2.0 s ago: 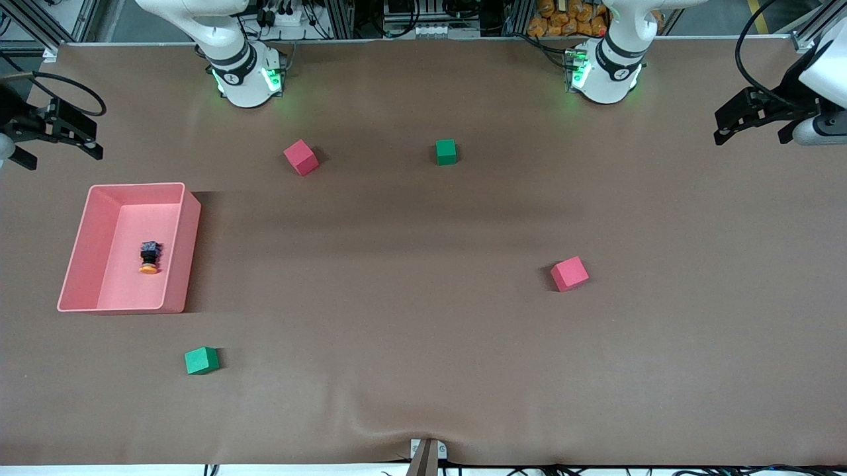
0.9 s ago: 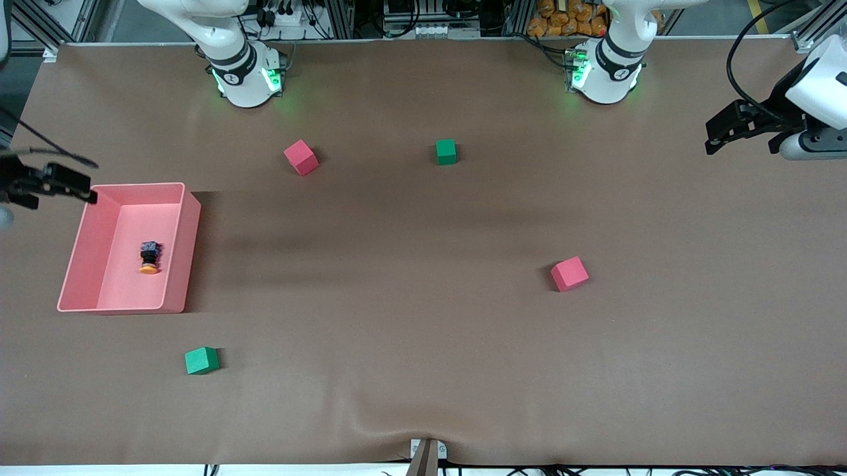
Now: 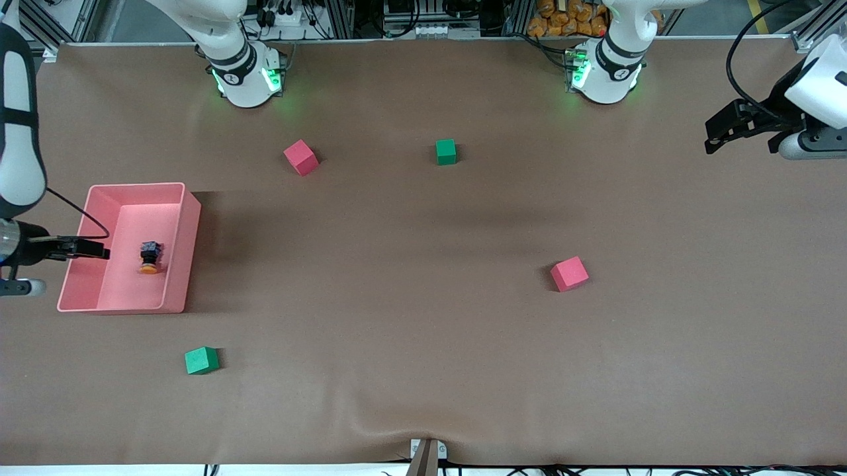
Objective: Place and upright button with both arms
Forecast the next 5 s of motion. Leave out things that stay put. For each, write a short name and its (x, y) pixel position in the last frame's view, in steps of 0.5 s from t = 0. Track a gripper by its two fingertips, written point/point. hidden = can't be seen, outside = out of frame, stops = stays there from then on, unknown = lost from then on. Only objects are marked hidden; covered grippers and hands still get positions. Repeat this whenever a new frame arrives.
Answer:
black button with orange cap: (150, 257) (150, 257) (150, 257) (150, 257) (147, 257) (140, 258) (122, 262) (177, 273) (335, 280) (416, 260) hidden
robot's left gripper: (709, 150)/(768, 148) (709, 149)/(768, 147) (708, 150)/(767, 148) (708, 151)/(767, 149) (714, 153)/(773, 150) (719, 153)/(779, 150) (707, 163)/(766, 160) (685, 182)/(741, 180) (686, 186)/(742, 184) (663, 198)/(715, 198) (610, 217)/(655, 220)
robot's right gripper: (66, 256)/(106, 254) (86, 260)/(123, 258) (109, 261)/(143, 259) (122, 260)/(154, 258) (135, 258)/(156, 257) (136, 261)/(150, 261) (109, 263)/(124, 262) (170, 275)/(187, 276) (324, 283)/(340, 283) (411, 258)/(426, 258) (427, 243)/(446, 244)

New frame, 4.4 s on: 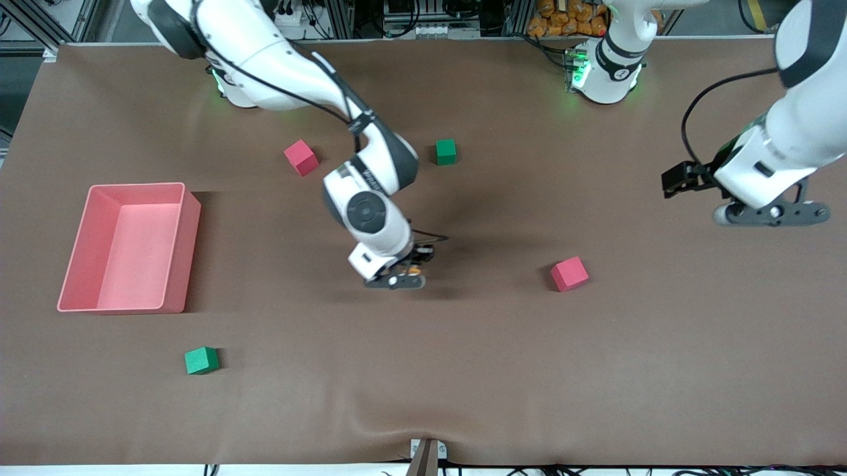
black button with orange cap: (416, 260) hidden (437, 243) (437, 243) (437, 243) hidden hidden hidden hidden hidden hidden
robot's left gripper: (667, 195)/(720, 195) (615, 217)/(661, 219) (561, 222)/(600, 227) (494, 230)/(532, 232) (444, 238)/(480, 235) (421, 241)/(450, 237) (424, 242)/(452, 238) stops
robot's right gripper: (405, 261)/(420, 260) (428, 244)/(445, 244) (419, 258)/(454, 258) (345, 303)/(386, 311) (223, 299)/(263, 319) (108, 267)/(149, 283) (45, 186)/(97, 197) (56, 154)/(108, 162) (50, 157)/(105, 165) stops

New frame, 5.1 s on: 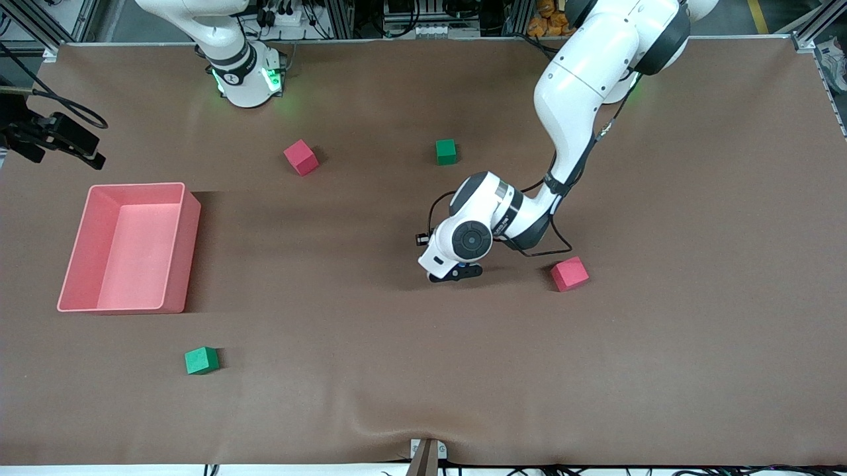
black button with orange cap: hidden hidden hidden hidden (410, 255) (399, 253) (394, 259) (391, 264) stops
robot's left gripper: (428, 237)/(446, 235) (425, 236)/(440, 234) (413, 239)/(428, 235) (411, 251)/(426, 246) (400, 251)/(415, 246) (390, 251)/(405, 246) (386, 259)/(401, 256) (383, 269)/(399, 268) (390, 271)/(405, 270) (390, 270)/(408, 270) (375, 257)/(409, 255)

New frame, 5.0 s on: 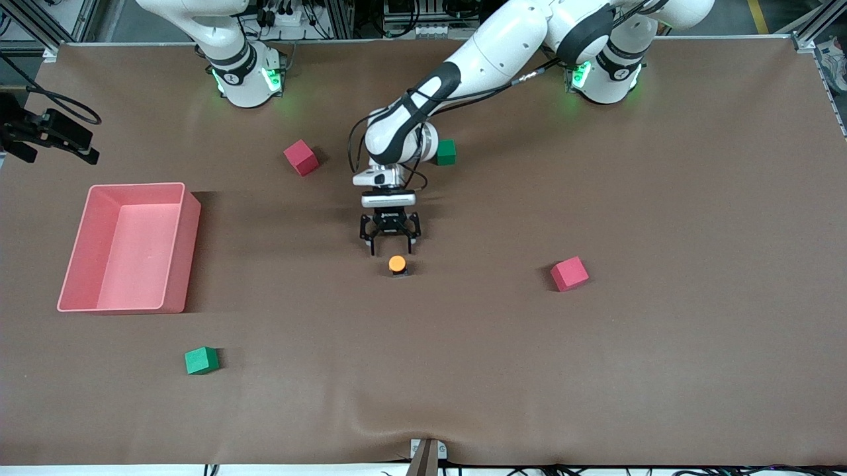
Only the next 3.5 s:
robot's left gripper: (374, 255)/(408, 253) (357, 222)/(391, 215) (361, 181)/(396, 170) (436, 174)/(483, 165) (570, 190)/(628, 187) (690, 193)/(751, 193) (702, 196)/(762, 195) (733, 181)/(795, 179)

